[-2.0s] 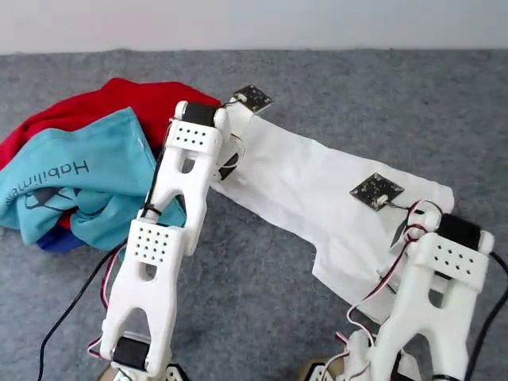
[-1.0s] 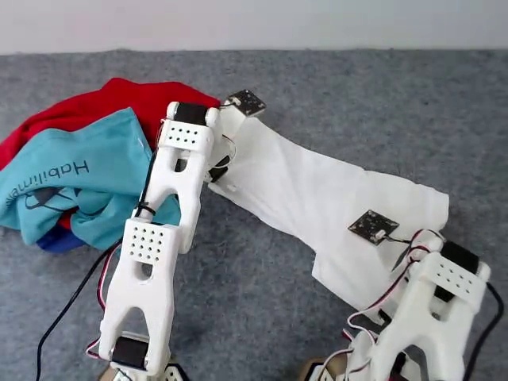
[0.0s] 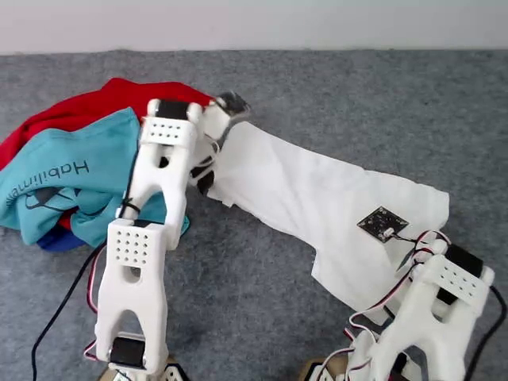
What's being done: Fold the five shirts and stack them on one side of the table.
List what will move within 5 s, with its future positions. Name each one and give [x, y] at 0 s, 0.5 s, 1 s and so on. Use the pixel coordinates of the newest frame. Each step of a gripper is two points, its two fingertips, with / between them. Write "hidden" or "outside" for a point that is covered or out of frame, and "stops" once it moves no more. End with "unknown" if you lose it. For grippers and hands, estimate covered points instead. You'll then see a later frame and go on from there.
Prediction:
white shirt: [341, 210] [339, 210] [339, 210] [339, 210] [339, 210] [339, 210] [339, 210] [339, 210] [338, 211] [336, 208] [332, 203]
left gripper: [204, 194]/[188, 180] [190, 152]/[173, 145] [203, 156]/[186, 150] [215, 159]/[200, 154] [227, 163]/[213, 159] [225, 165]/[211, 160] [219, 189]/[204, 183] [212, 214]/[196, 208] [211, 217]/[194, 211] stops
right gripper: [400, 281]/[407, 275] [425, 268]/[437, 257] [426, 243]/[436, 234] [427, 217]/[436, 210] [428, 191]/[436, 187] [379, 244]/[387, 234] [343, 289]/[352, 273] [334, 303]/[345, 287] [337, 297]/[344, 288] [348, 271]/[353, 267] [362, 237]/[367, 233]

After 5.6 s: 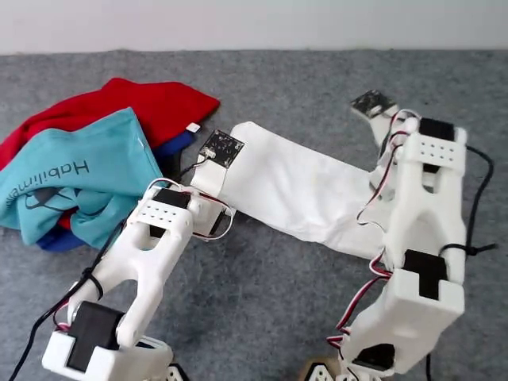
white shirt: [327, 196] [325, 198] [325, 199] [325, 199] [325, 199] [325, 199] [325, 199] [324, 199] [320, 197] [310, 190] [328, 197]
left gripper: [210, 218]/[194, 211] [207, 215]/[191, 208] [176, 181]/[148, 178] [213, 160]/[190, 159] [236, 171]/[202, 165] [225, 179]/[203, 171] [236, 186]/[214, 178] [225, 174]/[200, 172] [219, 180]/[208, 177] [209, 167]/[203, 166] [273, 169]/[268, 167]
right gripper: [379, 195]/[383, 192] [371, 226]/[382, 218] [352, 230]/[369, 222] [367, 215]/[379, 208] [370, 215]/[380, 209] [370, 215]/[380, 209] [370, 215]/[380, 209] [370, 215]/[380, 209] [370, 215]/[380, 209] [379, 216]/[390, 210] [479, 214]/[488, 213]

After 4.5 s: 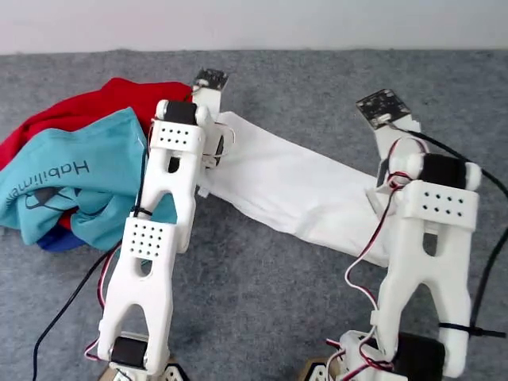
white shirt: [310, 190] [328, 197] [359, 196] [362, 203] [366, 210] [369, 216] stops
left gripper: [209, 167]/[203, 166] [273, 169]/[268, 167] [352, 204]/[348, 200] [336, 196]/[330, 193] [320, 189]/[313, 186] [312, 187]/[302, 185] [323, 194]/[315, 192] [327, 194]/[319, 192] [325, 199]/[317, 196] [319, 210]/[312, 206] [315, 223]/[308, 219]
right gripper: [379, 216]/[390, 210] [479, 214]/[488, 213] outside outside outside [403, 211]/[420, 206] [392, 246]/[412, 238] [399, 242]/[415, 238] [397, 249]/[411, 246] [402, 222]/[416, 219] [410, 196]/[422, 194]

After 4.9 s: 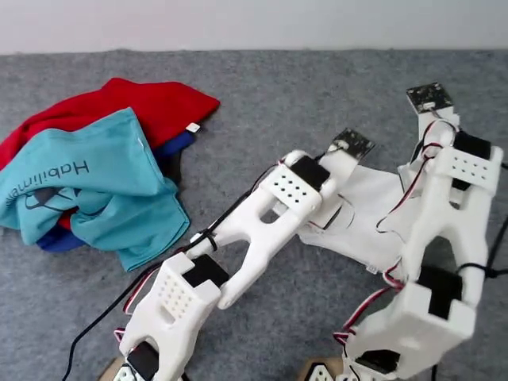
white shirt: [370, 217] [369, 217] [367, 217] [367, 217] [367, 217] [367, 217] [367, 217] [367, 217] [367, 217] [365, 208] [396, 194]
left gripper: [317, 225]/[310, 220] [306, 218]/[298, 213] [300, 209]/[293, 205] [316, 194]/[309, 191] [311, 190]/[303, 187] [276, 168]/[268, 165] [243, 186]/[235, 183] [221, 219]/[213, 216] [206, 221]/[198, 217] [206, 228]/[198, 225] [203, 228]/[195, 225]
right gripper: [409, 198]/[421, 195] [414, 191]/[426, 189] [414, 196]/[427, 194] [398, 235]/[412, 233] [400, 242]/[414, 240] [395, 255]/[411, 258] [376, 255]/[397, 266] [375, 252]/[391, 263] [381, 251]/[387, 254] [385, 236]/[391, 239] [419, 214]/[425, 217]

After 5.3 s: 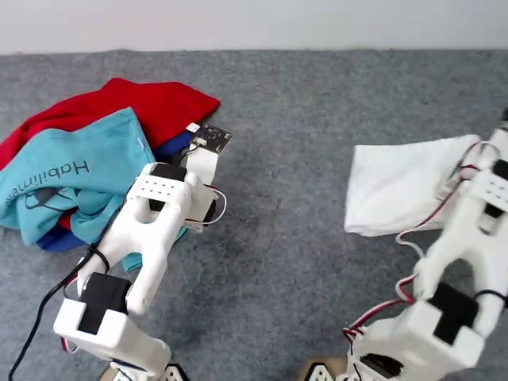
white shirt: [415, 186] [424, 189] [430, 192] stops
teal shirt with black print: [92, 188] [92, 188] [92, 188] [92, 188] [92, 188] [92, 188] [97, 189] [110, 193] [218, 227] [216, 238] [216, 238]
left gripper: [202, 228]/[194, 225] [173, 220]/[163, 218] [149, 217]/[137, 215] [143, 231]/[130, 230] [130, 239]/[114, 240] [113, 232]/[90, 237] [132, 221]/[115, 224] [167, 229]/[161, 228] [238, 217]/[231, 214] [242, 197]/[217, 195] [220, 174]/[201, 176]
right gripper: [440, 201]/[445, 204] [451, 200]/[458, 203] [458, 195]/[467, 198] [446, 174]/[458, 178] [432, 164]/[447, 167] [401, 167]/[416, 168] [326, 164]/[340, 161] [319, 166]/[333, 162] [319, 166]/[333, 162] [329, 181]/[344, 176] [300, 213]/[315, 203]

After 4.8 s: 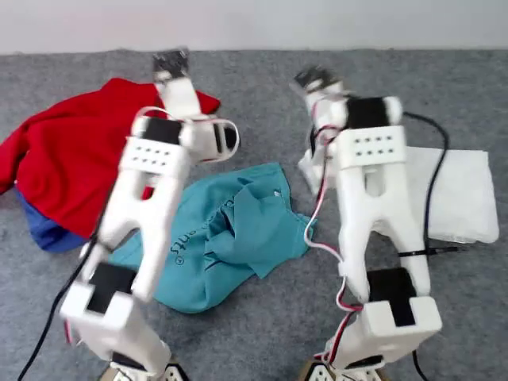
teal shirt with black print: [216, 238] [216, 238] [222, 240] [227, 242] [230, 244] [231, 245] [231, 245] [231, 245] [226, 239] [220, 233] [195, 224]
left gripper: [221, 169]/[198, 171] [218, 181]/[206, 182] [193, 183]/[183, 184] [169, 185]/[159, 185] [227, 176]/[211, 178] [289, 168]/[267, 171] [281, 172]/[265, 175] [272, 176]/[263, 179] [237, 152]/[229, 155] [202, 128]/[195, 130] [128, 129]/[122, 132]
right gripper: [312, 194]/[328, 186] [283, 241]/[296, 228] [318, 254]/[329, 244] [354, 267]/[361, 261] [356, 271]/[362, 266] [350, 273]/[356, 269] [350, 275]/[356, 270] [349, 276]/[356, 271] [350, 258]/[361, 250] [350, 239]/[366, 230] [310, 227]/[326, 217]

